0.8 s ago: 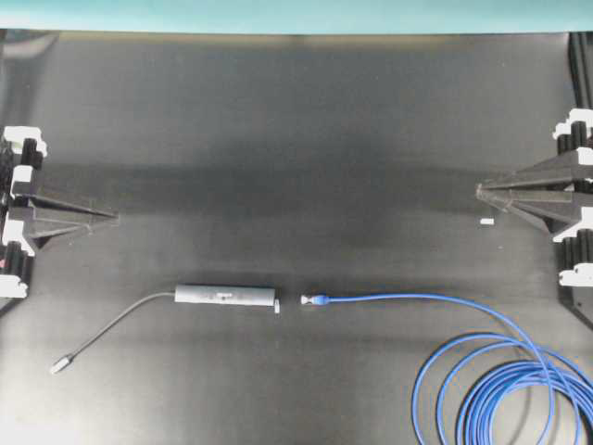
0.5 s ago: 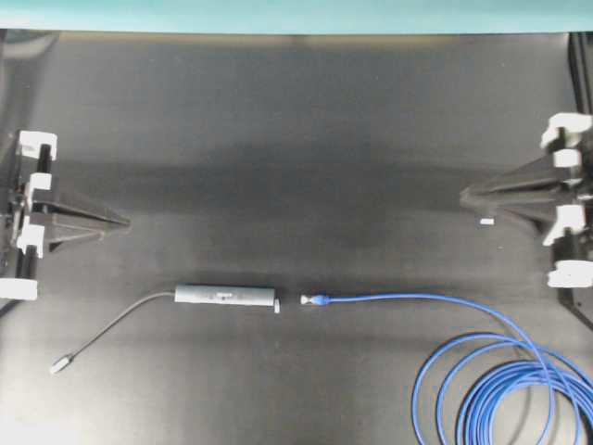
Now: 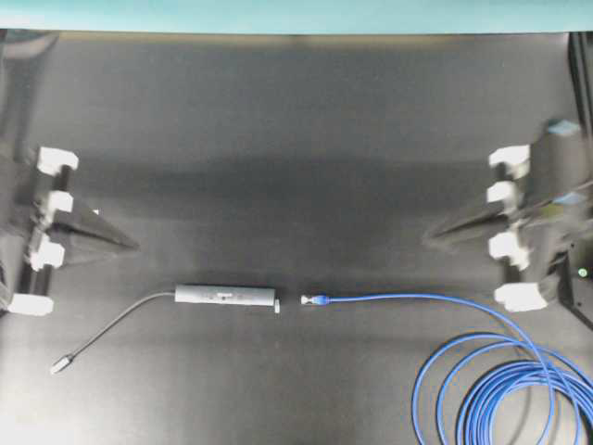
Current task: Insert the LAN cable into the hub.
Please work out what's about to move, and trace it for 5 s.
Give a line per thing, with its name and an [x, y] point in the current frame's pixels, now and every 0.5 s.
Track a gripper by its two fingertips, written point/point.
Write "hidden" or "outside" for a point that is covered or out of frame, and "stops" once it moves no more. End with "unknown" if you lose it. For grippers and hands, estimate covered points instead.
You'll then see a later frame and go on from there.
silver USB hub: [225, 296] [225, 296] [225, 296] [225, 296] [225, 296] [225, 296] [221, 292] [213, 286] [205, 280] stops
blue LAN cable plug: [315, 299] [315, 299] [315, 299] [315, 299] [315, 299] [315, 299] [315, 299] [315, 299] [315, 299] [315, 298] [305, 291]
robot's left gripper: [153, 241]/[152, 248] [170, 242]/[166, 268] [192, 240]/[184, 296] [207, 257]/[201, 308] [242, 268]/[238, 317] [247, 275]/[244, 317] [245, 287]/[243, 308] [246, 268]/[245, 290] [235, 267]/[235, 289] [234, 271]/[234, 293] [237, 271]/[237, 294]
robot's right gripper: [422, 240]/[422, 231] [382, 262]/[382, 238] [358, 286]/[361, 226] [344, 287]/[346, 226] [344, 291]/[346, 230] [345, 292]/[346, 232] [349, 294]/[351, 233] [335, 304]/[336, 246] [320, 329]/[319, 274] [319, 310]/[319, 284] [319, 303]/[319, 288]

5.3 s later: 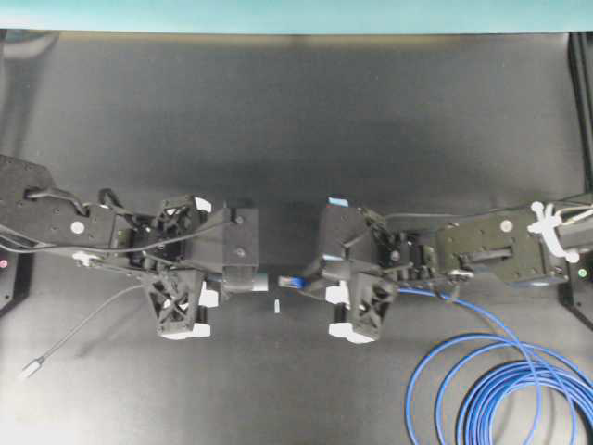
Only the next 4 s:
silver USB hub: [214, 281] [218, 281] [224, 282] [228, 284] [232, 288] [235, 289] [243, 287] [246, 284] [241, 283]
blue LAN cable plug: [292, 282] [284, 281] [284, 284] [284, 288] [287, 294] [287, 296] [293, 295] [297, 293] [297, 290]
robot's left gripper: [249, 271]/[249, 295] [253, 272]/[252, 295] [256, 274]/[255, 297] [260, 272]/[259, 295] [273, 273]/[271, 297] [274, 277]/[271, 300] [293, 272]/[290, 296] [295, 271]/[291, 295] [284, 275]/[281, 299]
robot's right gripper: [296, 289]/[297, 274] [285, 288]/[286, 273] [282, 290]/[283, 275] [281, 295]/[282, 280] [280, 300]/[281, 284] [272, 297]/[273, 281] [281, 296]/[281, 281] [288, 293]/[289, 278] [295, 298]/[295, 283]

